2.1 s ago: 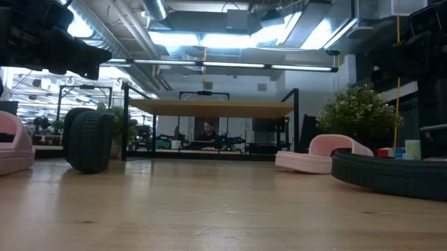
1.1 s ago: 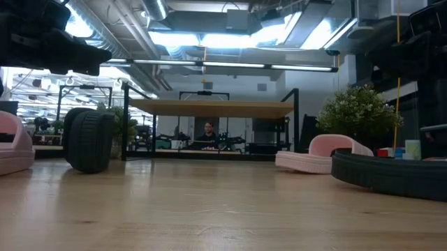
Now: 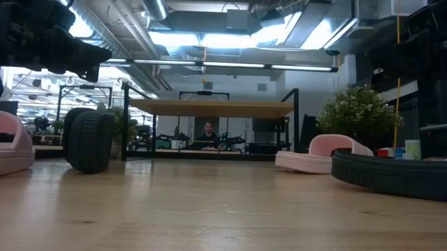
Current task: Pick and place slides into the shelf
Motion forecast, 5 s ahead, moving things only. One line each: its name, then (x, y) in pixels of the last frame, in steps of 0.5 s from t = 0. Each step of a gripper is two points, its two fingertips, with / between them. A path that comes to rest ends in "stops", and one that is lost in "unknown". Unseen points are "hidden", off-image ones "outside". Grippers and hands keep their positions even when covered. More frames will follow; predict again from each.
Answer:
robot's left gripper: (110, 56)/(110, 56) (120, 64)/(120, 64) (114, 59)/(114, 59) (115, 50)/(115, 50) (119, 54)/(119, 54) (119, 54)/(119, 54) (119, 57)/(119, 57) (118, 62)/(118, 62) (118, 62)/(118, 62) (118, 62)/(118, 62) (118, 67)/(118, 67)
robot's right gripper: (367, 54)/(367, 54) (367, 54)/(367, 54) (367, 53)/(367, 53) (364, 41)/(363, 41) (351, 14)/(351, 14) (327, 52)/(327, 52) (338, 62)/(339, 62) (329, 75)/(329, 75) (331, 99)/(332, 98) (320, 101)/(328, 98) (316, 106)/(329, 102)

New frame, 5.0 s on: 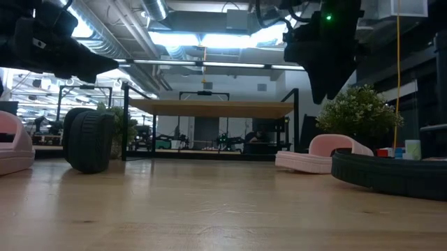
pink slide sandal: (324, 155) (324, 155) (324, 155) (324, 155) (324, 155) (324, 155) (324, 155) (326, 155) (319, 151) (302, 142) (279, 118)
robot's right gripper: (316, 106)/(329, 102) (332, 128)/(346, 121) (326, 130)/(340, 124) (324, 129)/(338, 123) (338, 143)/(351, 135) (333, 144)/(347, 136) (335, 142)/(344, 138) (338, 141)/(342, 139) (340, 140)/(340, 140) (314, 125)/(315, 125) (288, 111)/(288, 111)

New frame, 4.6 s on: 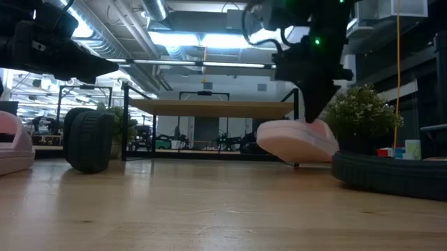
pink slide sandal: (299, 141) (274, 112) (269, 68) (258, 46) (262, 54) (264, 62) (265, 67) (267, 79) (268, 88) (269, 90) (270, 91)
robot's right gripper: (307, 123)/(307, 123) (283, 105)/(283, 105) (268, 62)/(268, 62) (260, 37)/(260, 37) (263, 47)/(263, 47) (267, 52)/(267, 52) (270, 59)/(270, 59) (267, 69)/(267, 69) (270, 80)/(270, 80) stops

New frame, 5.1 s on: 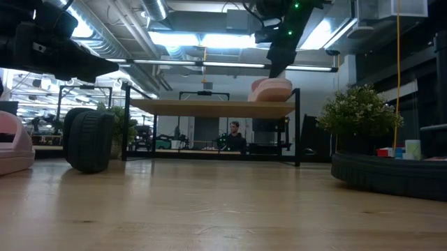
robot's right gripper: (270, 80)/(270, 80) (270, 81)/(270, 80) (270, 83)/(270, 83) (270, 86)/(270, 86) (270, 87)/(270, 86) (270, 88)/(271, 86) (269, 88)/(271, 85) (269, 88)/(271, 85) (267, 76)/(269, 74) (257, 46)/(258, 46) (254, 79)/(254, 79)

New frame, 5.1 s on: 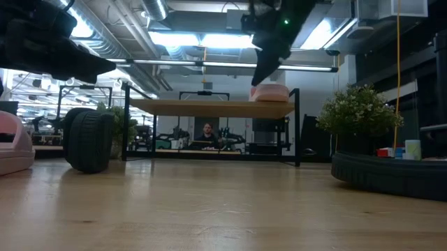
robot's left gripper: (115, 68)/(115, 68) (114, 68)/(114, 68) (110, 58)/(110, 58) (101, 36)/(101, 36) (94, 32)/(94, 32) (65, 41)/(65, 41) (0, 42)/(0, 42) outside outside outside outside
robot's right gripper: (252, 85)/(253, 85) (250, 72)/(250, 72) (265, 51)/(265, 51) (274, 39)/(274, 40) (274, 40)/(274, 40) (275, 45)/(275, 45) (275, 45)/(275, 45) stops

